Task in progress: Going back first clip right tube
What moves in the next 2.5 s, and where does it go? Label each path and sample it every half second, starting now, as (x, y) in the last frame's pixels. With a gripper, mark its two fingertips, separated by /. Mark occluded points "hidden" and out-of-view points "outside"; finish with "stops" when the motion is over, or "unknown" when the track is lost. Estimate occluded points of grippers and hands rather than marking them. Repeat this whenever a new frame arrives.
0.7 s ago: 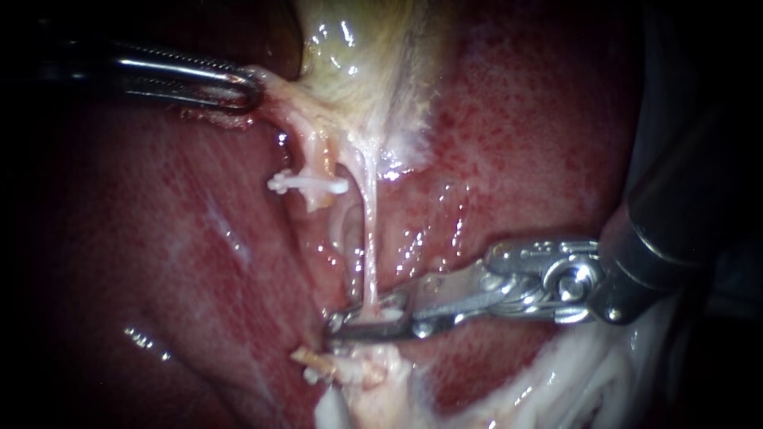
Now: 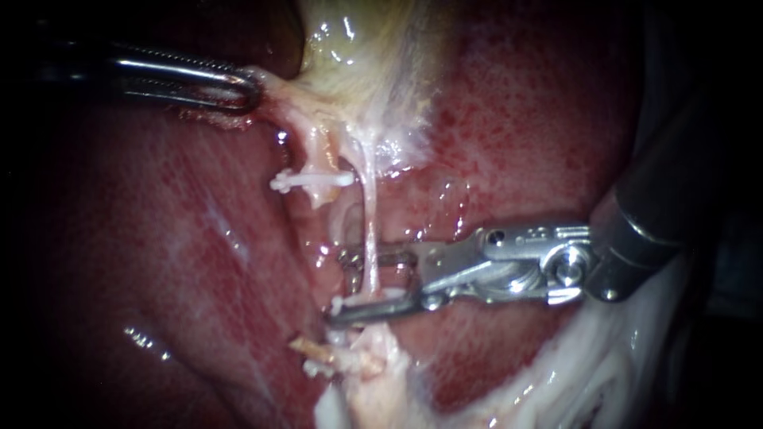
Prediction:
white surgical clip: (367, 299) (394, 300) (375, 308) (373, 301) stops
right gripper: (342, 256)/(329, 318) (361, 255)/(358, 324) (359, 265)/(352, 339) (381, 239)/(366, 314) (419, 222)/(412, 299) (458, 205)/(458, 284)

